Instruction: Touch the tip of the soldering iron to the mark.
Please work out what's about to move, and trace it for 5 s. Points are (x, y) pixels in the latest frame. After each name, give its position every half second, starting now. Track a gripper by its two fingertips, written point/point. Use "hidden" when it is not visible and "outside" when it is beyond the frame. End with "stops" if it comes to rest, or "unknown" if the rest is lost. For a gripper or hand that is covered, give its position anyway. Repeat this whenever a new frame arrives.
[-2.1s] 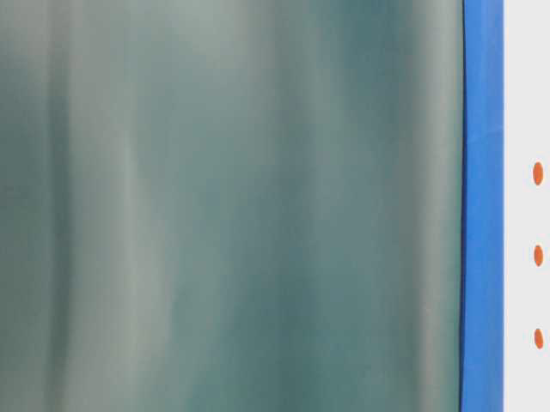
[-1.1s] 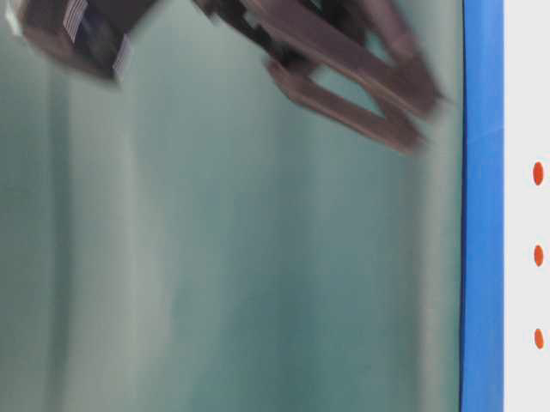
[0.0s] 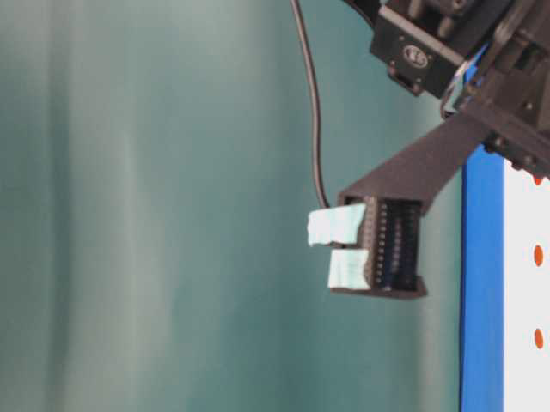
red-handled soldering iron: hidden hidden hidden hidden (455, 259) (412, 244) (389, 227) (382, 213) (407, 176) (408, 175) (438, 183)
black robot gripper: outside outside outside outside (497, 220)/(488, 227) (440, 213)/(432, 220) (409, 199)/(402, 204) (400, 186)/(394, 191) (422, 148)/(416, 153) (422, 147)/(416, 152) (451, 155)/(445, 159)

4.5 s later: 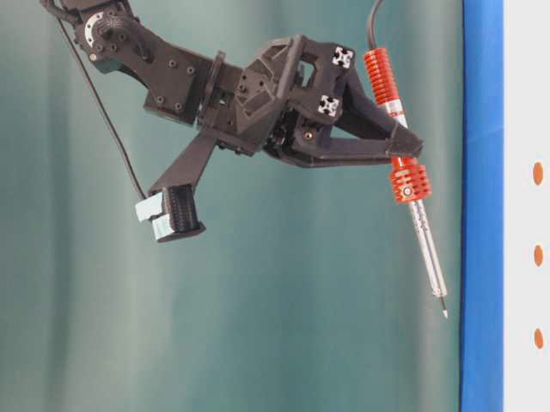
red-handled soldering iron: (408, 175) (438, 183) (467, 190) (482, 195) (486, 198) (491, 201) (492, 203) (492, 203) (470, 203) (335, 207) (341, 176)
black robot gripper: (422, 147)/(416, 152) (451, 155)/(445, 159) (481, 163)/(474, 167) (496, 168)/(489, 171) (501, 171)/(494, 174) (505, 173)/(498, 177) (507, 174)/(500, 178) (508, 174)/(501, 178) (486, 175)/(479, 179) (351, 180)/(345, 184) (355, 147)/(348, 151)

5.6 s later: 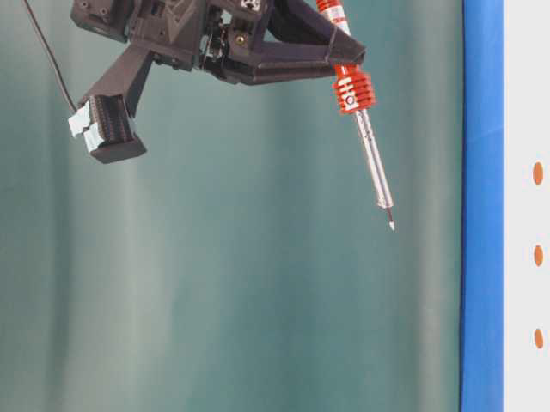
red-handled soldering iron: (352, 84) (364, 95) (426, 113) (479, 117) (492, 115) (492, 115) (493, 115) (494, 115) (489, 118) (364, 118) (339, 100)
black robot gripper: (364, 53)/(358, 59) (377, 63)/(371, 69) (439, 81)/(432, 86) (493, 86)/(487, 91) (507, 84)/(500, 89) (508, 84)/(501, 89) (509, 84)/(502, 89) (510, 84)/(503, 89) (504, 87)/(497, 92) (377, 89)/(370, 94) (352, 69)/(345, 75)

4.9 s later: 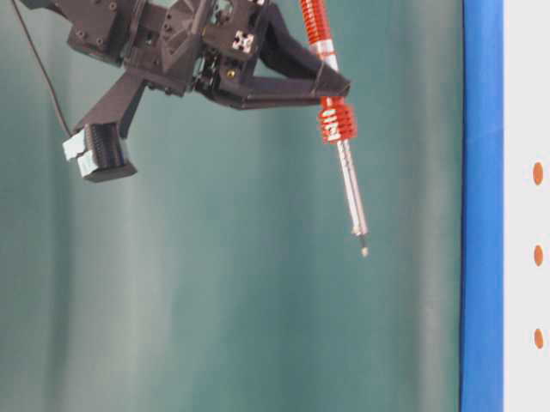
red-handled soldering iron: (336, 116) (348, 38) (392, 39) (436, 39) (480, 40) (484, 40) (488, 39) (492, 39) (492, 39) (492, 39) (433, 35)
black robot gripper: (350, 86)/(343, 91) (362, 5)/(355, 12) (406, 7)/(398, 13) (449, 8)/(442, 14) (493, 9)/(486, 15) (498, 9)/(490, 15) (502, 8)/(494, 14) (506, 7)/(498, 14) (506, 7)/(498, 14) (506, 7)/(498, 14) (447, 3)/(439, 10)

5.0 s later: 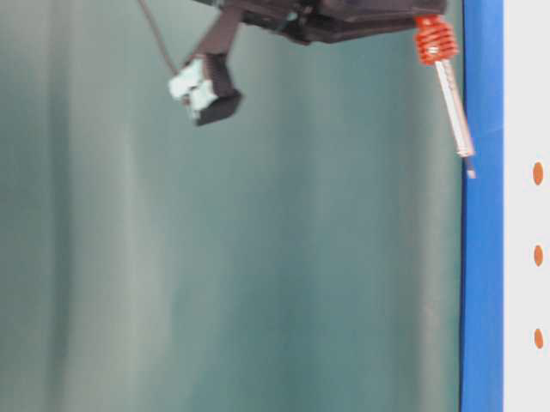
red-handled soldering iron: (433, 35) (331, 37) (332, 38) (373, 21) (414, 4) (432, 78) (443, 177) (455, 276) hidden hidden hidden
black robot gripper: (447, 3)/(439, 10) (345, 5)/(339, 12) (346, 5)/(340, 12) outside outside outside outside (496, 242)/(481, 245) outside outside outside

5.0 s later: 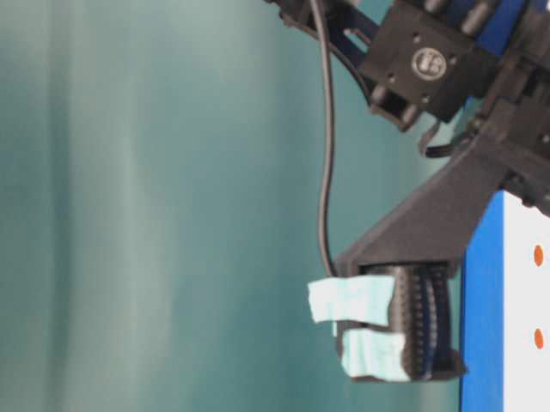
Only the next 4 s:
black robot gripper: outside outside outside outside outside (497, 212)/(476, 211) (410, 189)/(397, 193) (339, 129)/(321, 136) outside

